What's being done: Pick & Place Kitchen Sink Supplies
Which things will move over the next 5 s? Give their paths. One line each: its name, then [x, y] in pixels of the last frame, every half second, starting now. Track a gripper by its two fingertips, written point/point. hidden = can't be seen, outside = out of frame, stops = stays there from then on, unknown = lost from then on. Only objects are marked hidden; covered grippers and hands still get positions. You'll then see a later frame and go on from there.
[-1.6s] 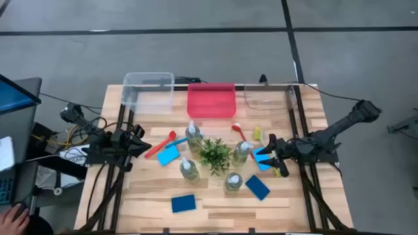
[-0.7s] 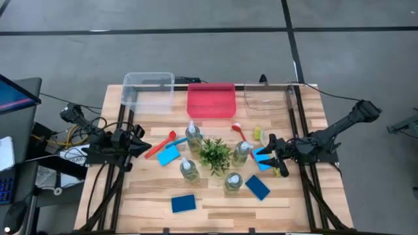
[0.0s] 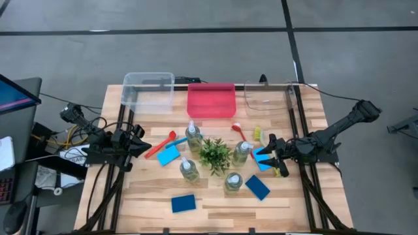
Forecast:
left gripper: [152, 145]/[152, 147] [152, 145]/[152, 147] [152, 145]/[152, 147] [150, 140]/[149, 142] [145, 133]/[145, 135] [140, 129]/[140, 131] [128, 125]/[128, 127] [131, 127]/[131, 129] [146, 131]/[146, 133] [161, 135]/[161, 136] [160, 136]/[160, 138]
right gripper: [255, 153]/[257, 163] [255, 153]/[257, 163] [255, 153]/[257, 163] [255, 153]/[257, 163] [255, 153]/[257, 163] [255, 153]/[257, 163] [255, 151]/[257, 160] [256, 145]/[258, 154] [259, 138]/[262, 147] [261, 131]/[265, 140] [257, 135]/[258, 145]

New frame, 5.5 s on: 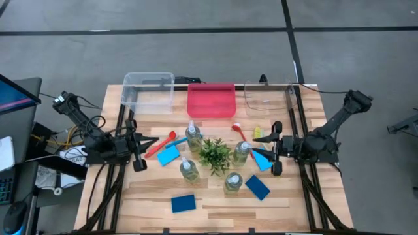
left gripper: [159, 138]/[159, 139] [161, 145]/[161, 147] [166, 152]/[166, 154] [174, 141]/[173, 142] [176, 143]/[176, 145] stops
right gripper: [252, 140]/[251, 149] [255, 147]/[255, 156] [255, 152]/[256, 162] [255, 153]/[255, 163] [254, 151]/[255, 160] [254, 149]/[254, 159] [251, 141]/[250, 152] [249, 141]/[248, 151] [247, 141]/[245, 151] [245, 140]/[243, 149] [243, 139]/[241, 148]

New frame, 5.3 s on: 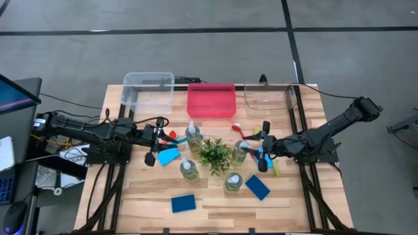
clear soap bottle: [240, 152] [240, 152] [240, 151] [240, 150] [240, 150] [243, 144] [247, 137] [253, 124] [261, 107] [264, 101] [265, 97]
right gripper: [242, 138]/[240, 148] [242, 138]/[240, 147] [242, 139]/[240, 145] [242, 139]/[240, 145] [242, 139]/[240, 145] [245, 133]/[242, 139] [249, 126]/[245, 131] [257, 111]/[252, 116] [266, 95]/[260, 98] [269, 89]/[262, 92] [271, 85]/[264, 88]

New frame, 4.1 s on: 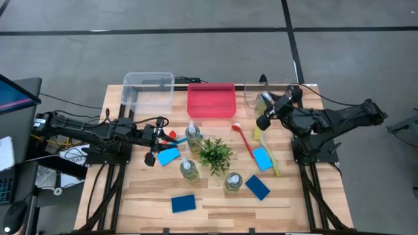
clear soap bottle: [263, 104] [264, 100] [266, 96] [265, 91] [261, 88] [259, 88] [256, 89] [255, 90] stops
right gripper: [268, 91]/[261, 95] [270, 88]/[263, 91] [271, 84]/[264, 87] [270, 79]/[263, 82] [268, 73]/[261, 75] [265, 75]/[258, 78] [262, 77]/[255, 79] [261, 78]/[253, 80] stops

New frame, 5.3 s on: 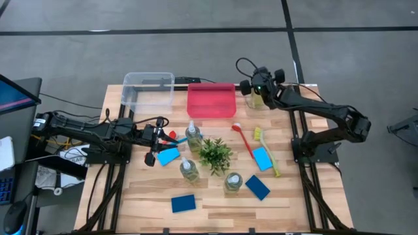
right gripper: [263, 80]/[256, 83] [262, 80]/[254, 82] [260, 80]/[253, 82] [260, 81]/[253, 84] [262, 82]/[254, 85] [265, 82]/[257, 86] [267, 81]/[258, 87] [269, 80]/[257, 88] [271, 80]/[259, 88] [274, 81]/[262, 89] [273, 87]/[263, 95]

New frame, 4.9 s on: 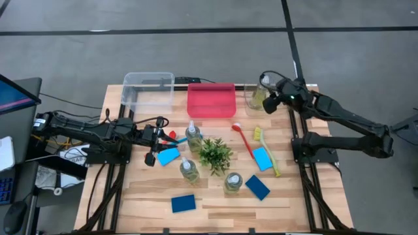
right gripper: [276, 81]/[265, 89] [263, 113]/[258, 121] [250, 146]/[251, 153] [245, 158]/[247, 168] [241, 164]/[244, 176] [237, 163]/[240, 177] [233, 168]/[236, 181] [231, 170]/[234, 184] stops

